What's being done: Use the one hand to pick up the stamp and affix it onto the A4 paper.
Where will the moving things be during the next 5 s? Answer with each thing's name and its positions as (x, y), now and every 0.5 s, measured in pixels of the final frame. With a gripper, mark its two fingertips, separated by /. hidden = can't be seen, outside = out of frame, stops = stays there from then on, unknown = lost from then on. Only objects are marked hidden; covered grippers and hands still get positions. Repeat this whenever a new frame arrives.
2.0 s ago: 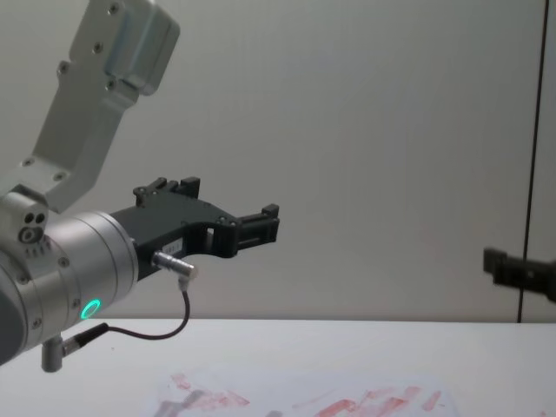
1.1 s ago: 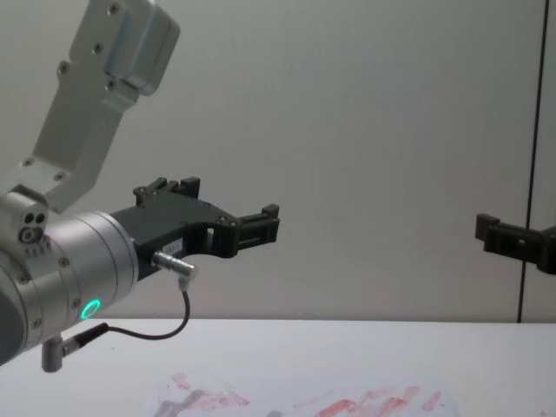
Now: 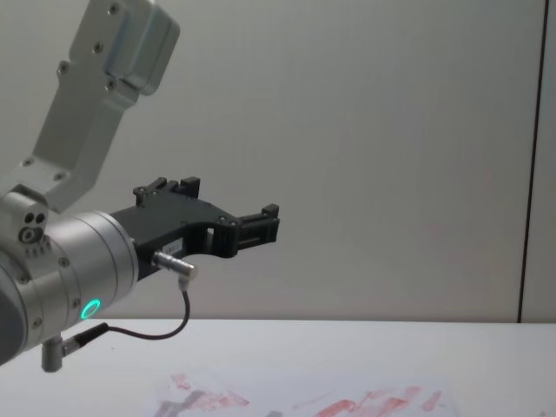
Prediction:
wooden stamp: hidden hidden hidden hidden hidden hidden hidden hidden hidden (536, 366) (451, 313)

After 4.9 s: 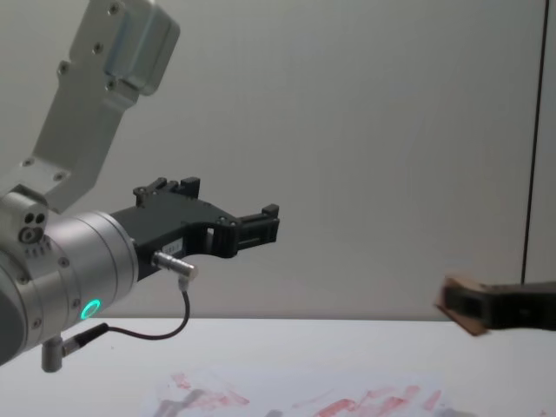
wooden stamp: (464, 305) (402, 347) (339, 389) (325, 376) (342, 326) (359, 276) (416, 273) (501, 301) (549, 341) hidden hidden
right gripper: (449, 298)/(470, 291) (388, 344)/(410, 336) (326, 390)/(350, 380) (312, 377)/(335, 367) (328, 324)/(349, 316) (345, 271)/(364, 265) (402, 266)/(421, 260) (485, 294)/(505, 287) (544, 338)/(552, 331) outside outside

